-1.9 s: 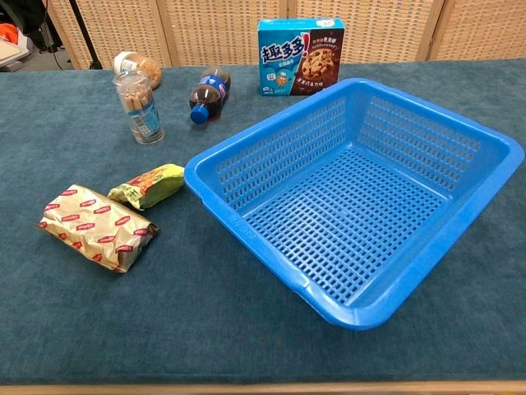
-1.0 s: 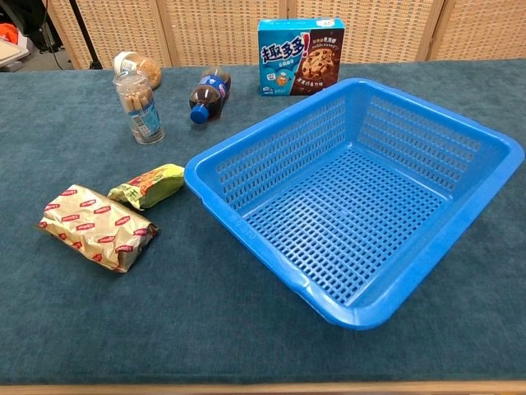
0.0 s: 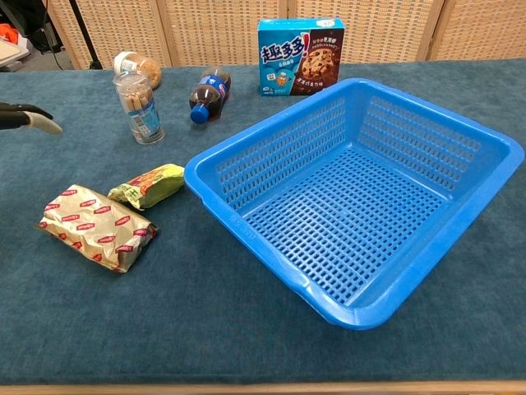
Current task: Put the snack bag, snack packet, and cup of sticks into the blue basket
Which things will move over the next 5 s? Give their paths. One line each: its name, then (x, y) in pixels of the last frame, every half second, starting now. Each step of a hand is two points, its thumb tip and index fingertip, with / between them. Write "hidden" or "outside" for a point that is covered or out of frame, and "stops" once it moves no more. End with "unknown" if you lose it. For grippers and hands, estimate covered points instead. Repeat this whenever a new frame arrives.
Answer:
gold Lipton snack bag: (97, 228) (97, 228) (97, 225) (98, 225) (88, 228) (70, 179) (122, 122) (245, 110) (296, 167) (330, 197) (335, 202)
five-fingered robot hand: (0, 206)/(61, 132) (25, 242)/(95, 179) (47, 258)/(117, 200) (69, 263)/(129, 210) (72, 251)/(118, 212) (61, 202)/(95, 163) (112, 144)/(147, 97) (226, 127)/(266, 73) (256, 163)/(312, 81) (162, 147)/(217, 71) (96, 174)/(154, 110)

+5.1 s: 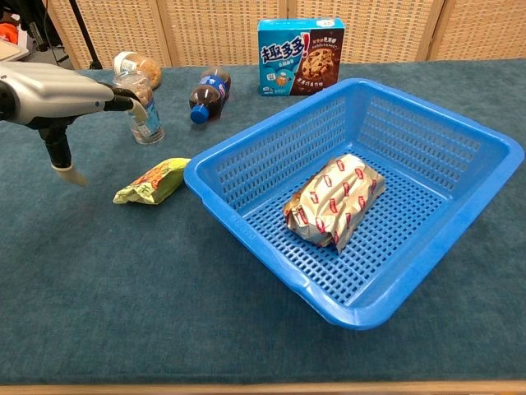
gold Lipton snack bag: (335, 202) (335, 202) (335, 202) (335, 202) (335, 202) (335, 202) (346, 203) stops
yellow-green snack packet: (154, 182) (154, 182) (155, 182) (151, 160) (174, 95) (248, 116) (279, 198) stops
five-fingered robot hand: (85, 183)/(145, 120) (125, 204)/(182, 142) (137, 209)/(184, 156) (130, 178)/(163, 139) (153, 120)/(182, 67) (224, 143)/(261, 84) (240, 193)/(292, 121) (166, 147)/(206, 78) (91, 103)/(127, 39) (92, 98)/(128, 43) (119, 109)/(149, 60)

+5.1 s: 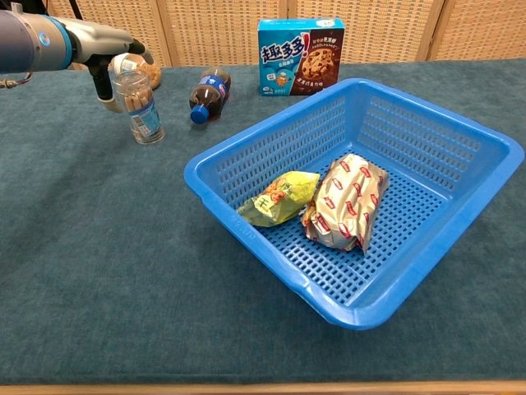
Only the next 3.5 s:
gold Lipton snack bag: (346, 203) (346, 203) (346, 203) (346, 203) (346, 203) (358, 203) (369, 201) (372, 201)
clear cup of sticks: (140, 108) (140, 106) (139, 70) (224, 48) (321, 89) (301, 183) (310, 225) (312, 235)
five-fingered robot hand: (122, 110)/(152, 63) (127, 109)/(144, 75) (126, 73)/(141, 34) (208, 50)/(229, 4) (303, 98)/(332, 38) (287, 149)/(325, 78) (202, 127)/(240, 45) outside

